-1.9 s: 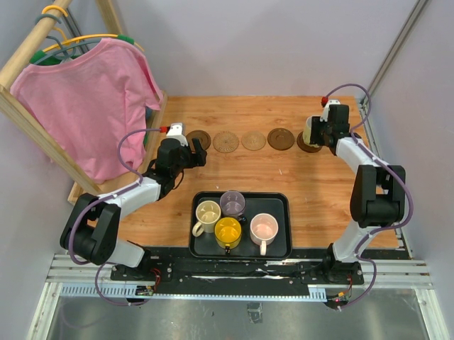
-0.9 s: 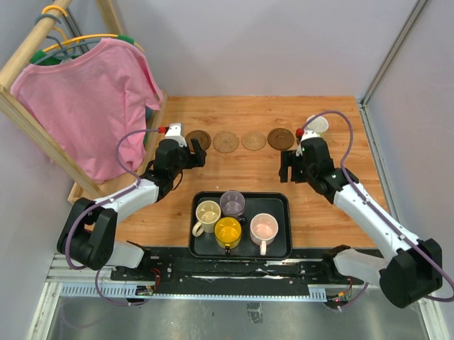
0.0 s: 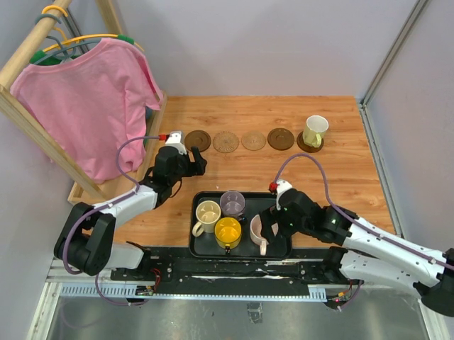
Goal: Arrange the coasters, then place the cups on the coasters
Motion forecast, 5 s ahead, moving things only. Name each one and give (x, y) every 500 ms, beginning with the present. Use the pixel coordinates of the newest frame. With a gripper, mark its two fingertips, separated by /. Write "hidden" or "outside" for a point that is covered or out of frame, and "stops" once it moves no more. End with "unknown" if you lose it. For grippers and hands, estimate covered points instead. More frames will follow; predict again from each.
pink mug: (264, 231) (264, 231) (266, 226) (268, 218) (266, 214) (264, 210) (269, 197) (278, 162) (283, 135) (285, 126) (283, 127)
robot's right gripper: (262, 233)/(284, 221) (260, 241)/(280, 227) (266, 241)/(288, 227) (271, 232)/(286, 223) (268, 228)/(278, 222) (271, 226)/(274, 224) (276, 222)/(279, 220) (278, 178)/(282, 177) (283, 148)/(286, 148) (282, 136)/(285, 136) (281, 140)/(285, 140)

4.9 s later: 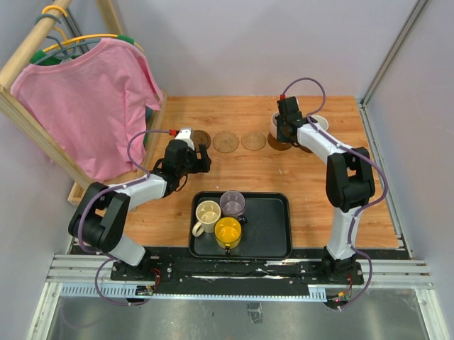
robot's left gripper: (192, 161)/(211, 160) (193, 161)/(211, 161) (193, 162)/(211, 161) (193, 162)/(211, 162) (194, 162)/(212, 162) (194, 162)/(212, 162) (192, 159)/(210, 159) (193, 170)/(211, 170) (195, 172)/(213, 173) (197, 175)/(215, 177) (197, 179)/(215, 180)
robot's right gripper: (282, 139)/(285, 139) (281, 144)/(284, 144) (285, 143)/(288, 143) (284, 144)/(287, 145) (282, 144)/(288, 145) (280, 142)/(293, 142) (275, 155)/(294, 154) (250, 195)/(268, 187) (246, 213)/(258, 203) (243, 223)/(253, 213) (238, 223)/(247, 214)

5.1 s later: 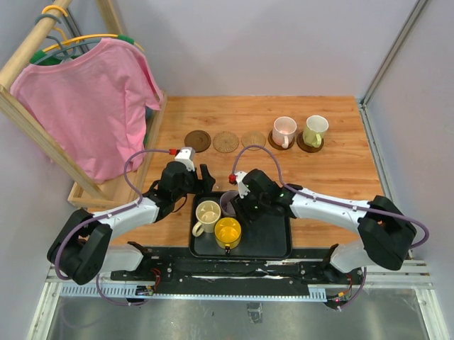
translucent purple mug: (233, 205) (233, 203) (243, 199) (253, 158) (250, 131) (258, 127) (255, 132) stops
robot's right gripper: (237, 223)/(245, 215) (240, 218)/(242, 216) (251, 213)/(254, 210) (257, 171)/(261, 170) (252, 145)/(255, 144) (256, 141)/(259, 141) (253, 146)/(256, 146) (254, 144)/(258, 144) (253, 145)/(256, 145) (251, 145)/(257, 145) (247, 147)/(262, 147)

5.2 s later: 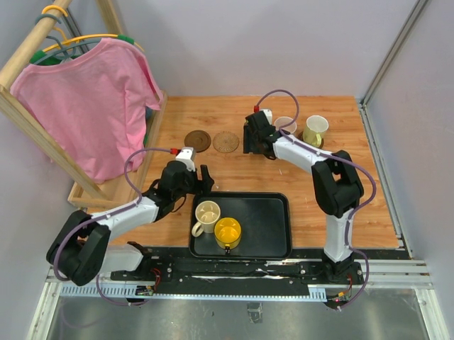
cream mug: (207, 217) (207, 217) (207, 217) (207, 217) (208, 215) (209, 211) (209, 206) (210, 197) (218, 176) (220, 148) (222, 133)
robot's left gripper: (195, 179)/(213, 181) (188, 184)/(209, 187) (195, 206)/(217, 209) (188, 223)/(212, 225) (186, 224)/(205, 225) (192, 220)/(207, 222) (198, 218)/(206, 220) (202, 217)/(205, 217) (214, 195)/(217, 196) (214, 162)/(218, 163) (215, 148)/(218, 148)
robot's right gripper: (248, 149)/(264, 149) (255, 153)/(278, 153) (261, 157)/(286, 156) (267, 161)/(292, 161) (263, 163)/(288, 163) (261, 165)/(285, 164) (260, 166)/(284, 166) (260, 166)/(283, 166) (263, 168)/(287, 168) (273, 173)/(298, 172) (274, 175)/(299, 174)

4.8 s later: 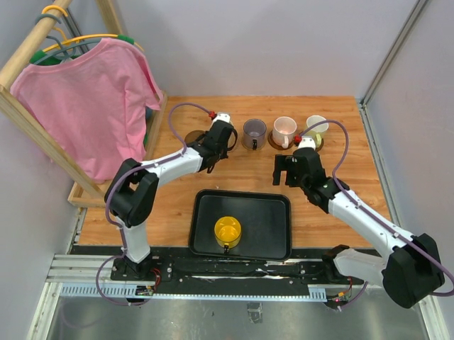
robot's left gripper: (218, 148)/(221, 149) (218, 145)/(221, 146) (221, 147)/(224, 147) (223, 145)/(226, 145) (223, 145)/(226, 145) (222, 147)/(225, 147) (221, 149)/(224, 149) (219, 148)/(228, 148) (213, 148)/(229, 148) (202, 161)/(225, 163) (205, 191)/(226, 198)

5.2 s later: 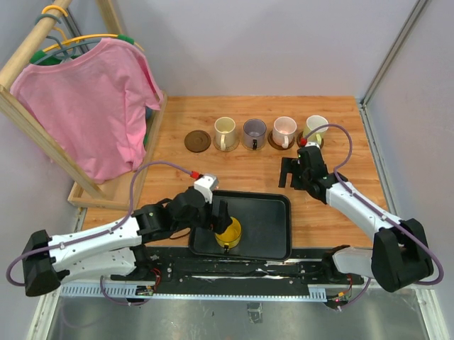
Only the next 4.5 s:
translucent yellow mug: (228, 232) (228, 232) (228, 232) (226, 227) (225, 222) (226, 217) (213, 189) (192, 150) (188, 128) (193, 127)
robot's left gripper: (210, 210)/(232, 220) (211, 224)/(232, 236) (212, 232)/(232, 246) (209, 229)/(229, 241) (213, 230)/(223, 236) (215, 230)/(218, 232) (215, 206)/(218, 207) (183, 162)/(186, 161) (189, 139)/(192, 139) (193, 139)/(195, 139)
robot's right gripper: (281, 181)/(305, 182) (279, 189)/(303, 191) (278, 193)/(301, 194) (277, 193)/(300, 194) stops

